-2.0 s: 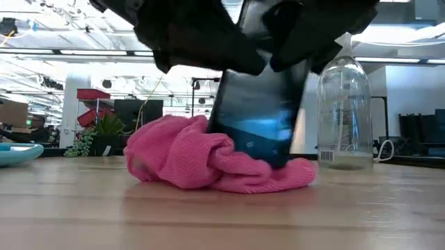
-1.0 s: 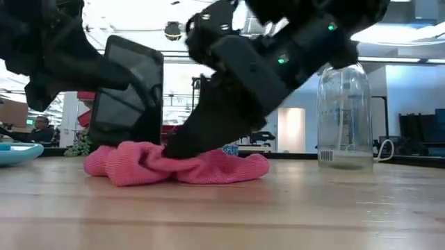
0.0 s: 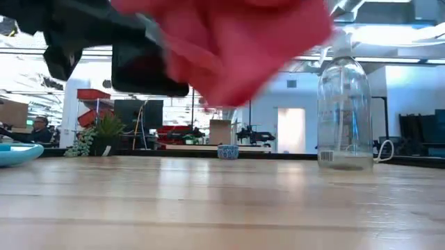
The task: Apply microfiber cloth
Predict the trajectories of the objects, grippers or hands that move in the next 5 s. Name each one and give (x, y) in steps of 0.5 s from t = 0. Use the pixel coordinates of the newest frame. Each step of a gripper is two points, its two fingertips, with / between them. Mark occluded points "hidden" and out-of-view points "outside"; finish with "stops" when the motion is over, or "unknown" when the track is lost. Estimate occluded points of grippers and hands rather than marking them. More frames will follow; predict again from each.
black smartphone: (150, 39) (159, 31) (159, 28) (160, 18) (152, 17) (159, 8) (165, 6) (161, 6) (160, 8) (156, 16) (144, 54)
pink microfiber cloth: (235, 29) (199, 47) (176, 50) (209, 51) (232, 83) (228, 54) (210, 65) (239, 76) (232, 12) (226, 16) (306, 74)
left gripper: (153, 35)/(146, 39) (159, 27)/(152, 31) (158, 25)/(151, 30) (158, 14)/(151, 19) (151, 12)/(146, 17) (160, 3)/(154, 9) (165, 1)/(159, 6) (159, 0)/(153, 6) (156, 1)/(151, 7) (152, 8)/(148, 15) (148, 43)/(142, 52)
right gripper: outside (188, 31)/(184, 25) (177, 32)/(172, 26) (212, 32)/(208, 27) (251, 69)/(246, 62) (268, 29)/(263, 24) (233, 50)/(229, 43) (245, 56)/(240, 49) outside outside (320, 31)/(315, 25)

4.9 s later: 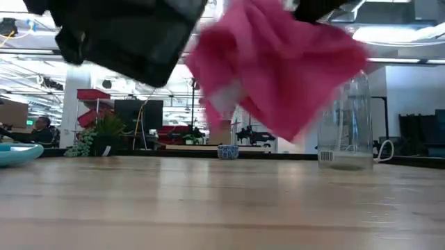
black smartphone: (144, 26) (144, 115) (145, 151) (145, 165) (151, 166) (172, 170) (172, 170) (172, 170) (174, 169) (187, 169) (205, 166)
pink microfiber cloth: (271, 67) (373, 101) (396, 134) (411, 154) (420, 162) (402, 162) (315, 157) (228, 152) (180, 148) (183, 143) (210, 153)
left gripper: (145, 17)/(140, 26) (151, 95)/(140, 104) (144, 121)/(132, 127) (133, 141)/(118, 144) (132, 146)/(115, 150) (164, 116)/(155, 133) (153, 109)/(146, 126) (141, 101)/(137, 119) (133, 92)/(132, 112) (130, 81)/(130, 102) (131, 78)/(130, 99)
right gripper: (292, 26)/(287, 21) (380, 35)/(379, 33) (413, 31)/(420, 35) outside outside outside outside outside (179, 138)/(172, 131) (170, 128)/(166, 123) (198, 151)/(191, 144)

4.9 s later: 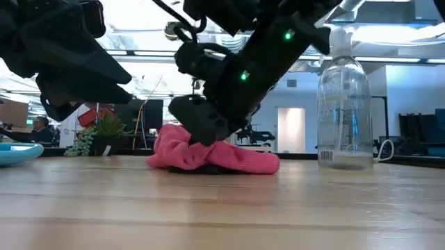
black smartphone: (204, 166) (208, 166) (194, 166) (188, 168) (195, 169) stops
pink microfiber cloth: (207, 153) (223, 154) (216, 153) (222, 109) (325, 130) (389, 163) (396, 163) (404, 164) stops
left gripper: (131, 78)/(131, 99) (128, 78)/(128, 99) (127, 77)/(128, 98) (125, 75)/(126, 95) (127, 68)/(128, 88) (131, 57)/(131, 76) (132, 46)/(133, 61) (132, 35)/(135, 45) (125, 33)/(128, 40) (118, 47)/(121, 53) (120, 63)/(122, 69)
right gripper: (195, 150)/(188, 144) (210, 153)/(203, 147) (206, 153)/(199, 148) (221, 93)/(216, 87) (341, 60)/(343, 34) (404, 57)/(413, 22) (395, 44)/(408, 18) (386, 31)/(403, 14) (372, 42)/(387, 28) (361, 58)/(373, 45) (360, 58)/(372, 47)

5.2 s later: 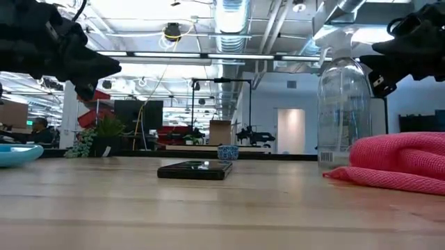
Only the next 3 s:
left gripper: (120, 63)/(122, 69) (120, 63)/(122, 69) (120, 63)/(122, 69) (118, 55)/(120, 61) stops

